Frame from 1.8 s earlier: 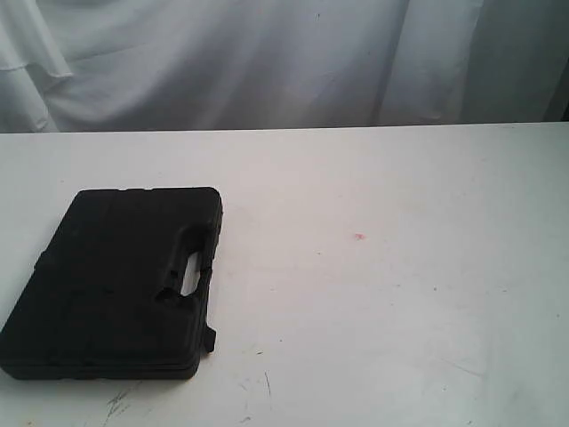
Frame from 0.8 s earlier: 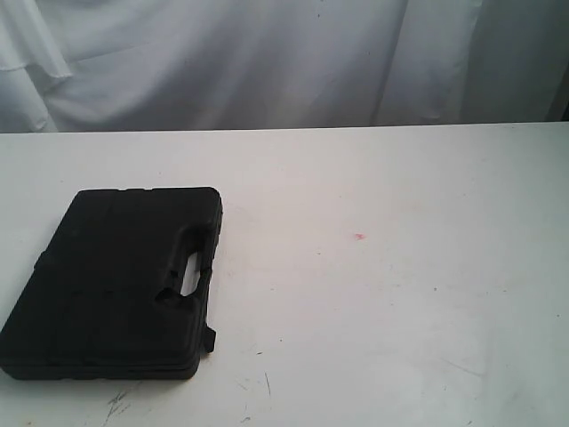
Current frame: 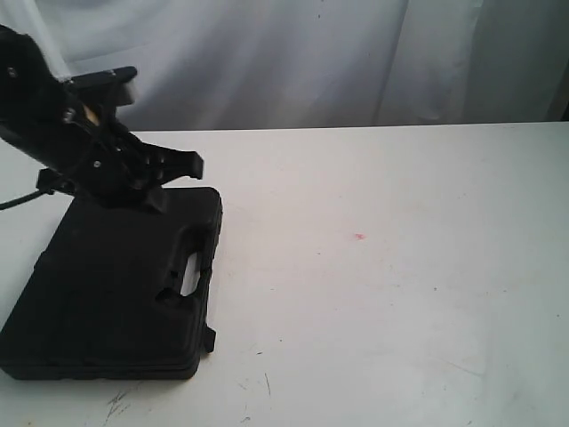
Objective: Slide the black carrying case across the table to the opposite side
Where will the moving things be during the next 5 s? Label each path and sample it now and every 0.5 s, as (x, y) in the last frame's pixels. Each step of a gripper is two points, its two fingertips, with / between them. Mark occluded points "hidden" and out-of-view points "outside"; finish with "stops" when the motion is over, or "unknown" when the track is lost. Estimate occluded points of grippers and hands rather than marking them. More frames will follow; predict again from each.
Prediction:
black carrying case: (114, 283) (114, 283) (114, 283) (114, 283) (114, 283) (114, 283) (117, 282) (157, 285) (209, 291) (245, 277) (271, 264)
left gripper: (163, 211)/(140, 210) (212, 238)/(188, 237) (219, 252)/(193, 253) (222, 255)/(195, 257) (221, 250)/(194, 254) (219, 261)/(193, 265) (221, 263)/(197, 268) (257, 268)/(235, 273) (305, 277)/(284, 279) (335, 262)/(316, 265) (354, 247)/(336, 251)

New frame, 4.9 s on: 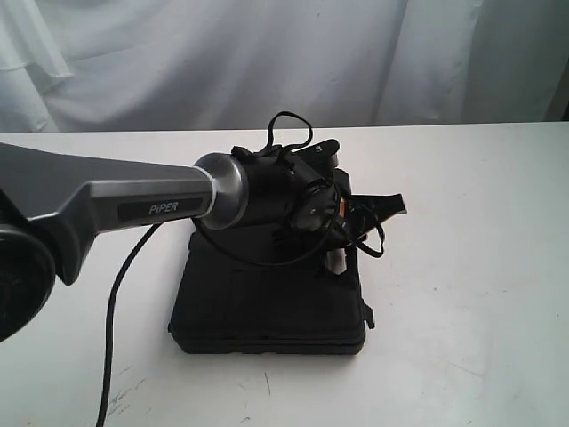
left gripper: (355, 249)/(336, 253) (352, 241)/(333, 245) (344, 202)/(321, 205) (323, 152)/(295, 155) (287, 177)/(274, 184) (228, 209)/(219, 217) (217, 211)/(208, 220) (97, 165)/(94, 175) outside outside outside

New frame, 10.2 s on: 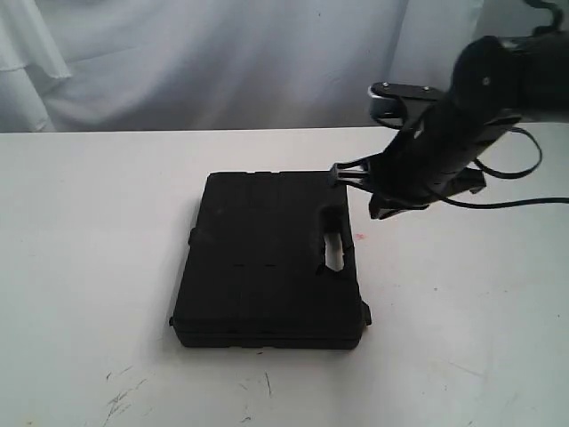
black carrying case: (270, 260) (270, 260) (274, 260) (324, 264) (391, 257) (413, 256) (431, 254) (437, 254) stops
right gripper: (371, 214)/(380, 218) (331, 227)/(360, 226) (335, 244)/(355, 246) (380, 246)/(398, 247) (443, 241)/(463, 242) (466, 241)/(484, 241) (484, 240)/(502, 240) (490, 232)/(513, 232) (494, 183)/(526, 184) (501, 112)/(513, 116) outside

